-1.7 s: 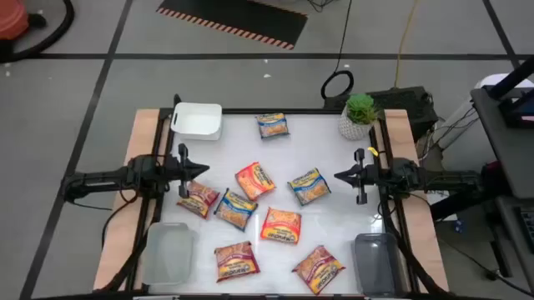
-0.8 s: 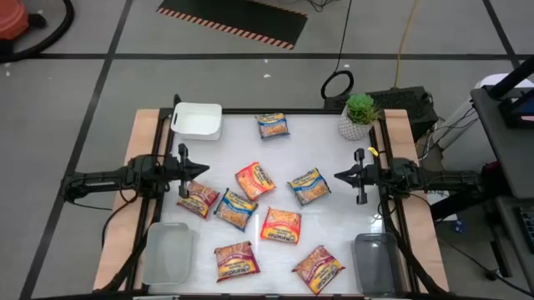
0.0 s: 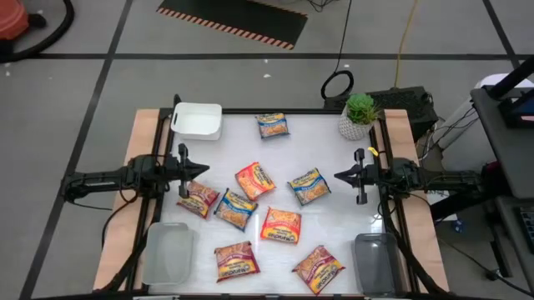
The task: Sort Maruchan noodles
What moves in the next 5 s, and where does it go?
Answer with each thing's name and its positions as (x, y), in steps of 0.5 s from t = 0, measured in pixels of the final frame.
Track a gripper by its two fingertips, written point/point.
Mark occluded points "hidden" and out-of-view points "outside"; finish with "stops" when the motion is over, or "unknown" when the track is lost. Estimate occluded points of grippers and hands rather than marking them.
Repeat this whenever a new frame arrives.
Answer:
robot's right gripper: (334, 177)/(334, 177) (334, 177)/(334, 177) (334, 177)/(334, 177) (334, 177)/(334, 177) (334, 177)/(334, 177) (334, 177)/(334, 177) (334, 178)/(334, 178) (337, 174)/(337, 174) (315, 167)/(315, 167) (306, 165)/(306, 165) (320, 184)/(320, 184)

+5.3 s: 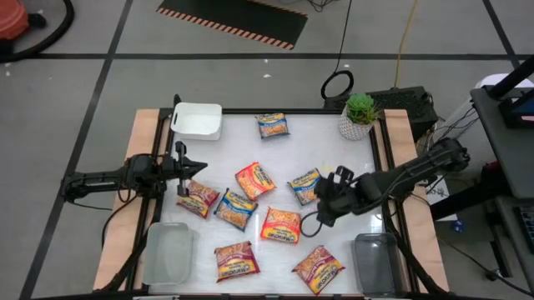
blue noodle packet: (309, 187) (309, 187) (309, 187) (309, 187) (309, 187) (308, 186) (303, 184) (301, 176) (294, 167) (285, 162) (280, 170)
robot's left gripper: (208, 165)/(208, 166) (208, 164)/(208, 164) (206, 155)/(206, 155) (206, 155)/(206, 155) (207, 156)/(207, 156) (207, 153)/(207, 153) (205, 148)/(205, 149) (205, 150)/(206, 153) (210, 152)/(213, 163) (214, 167)/(214, 180) (219, 172)/(218, 186)
robot's right gripper: (322, 193)/(322, 193) (332, 198)/(334, 194) (334, 197)/(338, 191) (329, 195)/(332, 188) (328, 191)/(331, 184) (326, 190)/(328, 186) (321, 182)/(321, 182) (310, 165)/(310, 165) (301, 157)/(301, 157) (296, 150)/(296, 150) (289, 158)/(289, 158)

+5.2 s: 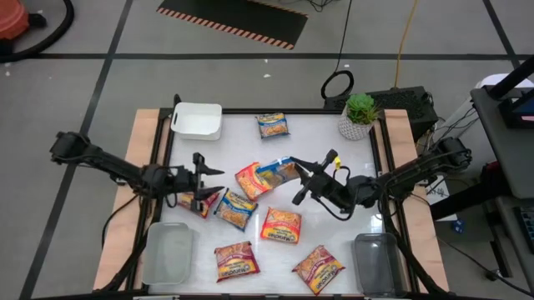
robot's left gripper: (226, 174)/(226, 188) (250, 185)/(250, 199) (259, 177)/(263, 199) (263, 178)/(265, 202) (270, 179)/(274, 201) (272, 178)/(278, 200) (273, 182)/(276, 195) (275, 189)/(276, 195) (275, 189)/(276, 194) (273, 186)/(274, 191) (256, 178)/(257, 183)
robot's right gripper: (290, 158)/(290, 158) (290, 161)/(290, 161) (290, 165)/(290, 165) (290, 165)/(290, 165) (290, 164)/(290, 164) (289, 164)/(289, 164) (288, 165)/(288, 165) (288, 166)/(288, 166) (292, 167)/(295, 164) (308, 171)/(317, 163) (300, 180)/(310, 172)

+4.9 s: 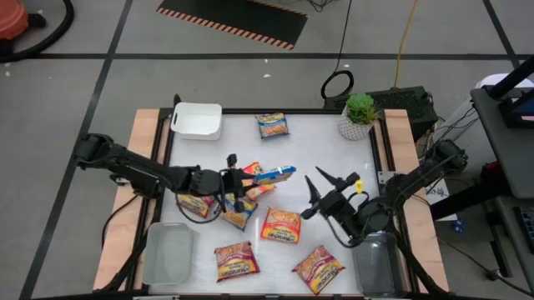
blue noodle packet: (275, 176) (264, 180) (262, 183) (257, 189) (251, 192) (244, 195) (245, 196) (245, 196) (247, 197) (257, 206) (266, 216)
robot's left gripper: (260, 178)/(261, 183) (248, 180)/(248, 185) (245, 185)/(245, 191) (241, 188)/(241, 193) (234, 190)/(234, 195) (230, 194)/(230, 199) (230, 194)/(230, 199) (232, 194)/(231, 199) (233, 194)/(233, 199) (235, 191)/(235, 198) (237, 181)/(237, 199)
robot's right gripper: (306, 175)/(315, 168) (276, 195)/(284, 187) (256, 208)/(261, 196) (254, 193)/(259, 183) (248, 196)/(250, 186) (243, 194)/(246, 183) (244, 200)/(245, 187) (243, 196)/(245, 183) (247, 196)/(248, 187) (248, 193)/(248, 190) (255, 195)/(255, 192)

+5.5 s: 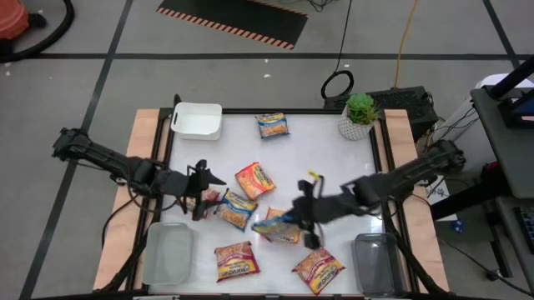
blue noodle packet: (276, 225) (315, 233) (354, 242) (369, 241) (374, 240) (371, 241) (372, 245) stops
robot's left gripper: (226, 185)/(226, 203) (230, 192)/(230, 210) (245, 195)/(246, 213) (252, 192)/(256, 208) (254, 190)/(259, 205) (254, 188)/(259, 204) (254, 187)/(260, 203) (255, 185)/(260, 201) (254, 182)/(261, 196) (255, 186)/(261, 201) (250, 194)/(256, 209)
robot's right gripper: (282, 222)/(282, 218) (326, 248)/(325, 244) (364, 242)/(363, 238) (380, 237)/(380, 233) (383, 238)/(383, 234) (378, 239)/(378, 236) (382, 243)/(381, 236) (388, 249)/(385, 240) (363, 226)/(363, 216) (326, 195)/(329, 185) (300, 172)/(302, 163)

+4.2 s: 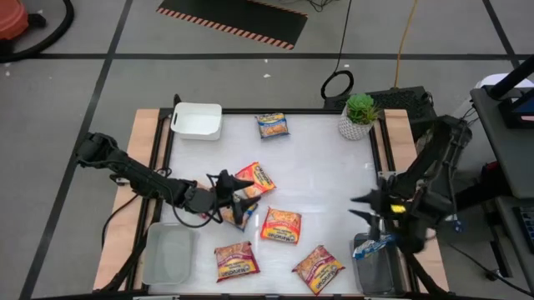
robot's left gripper: (255, 183)/(261, 198) (254, 192)/(259, 207) (249, 194)/(255, 209) (250, 188)/(256, 205) (252, 184)/(257, 201) (254, 176)/(259, 193) (256, 172)/(260, 189) stops
robot's right gripper: (348, 209)/(350, 200) (315, 184)/(317, 175) (297, 161)/(299, 153) (281, 146)/(284, 136) (279, 137)/(283, 126) (284, 128)/(289, 118) (283, 131)/(289, 122) (284, 133)/(289, 124) (284, 129)/(290, 120) (283, 134)/(288, 125) (284, 131)/(285, 129)

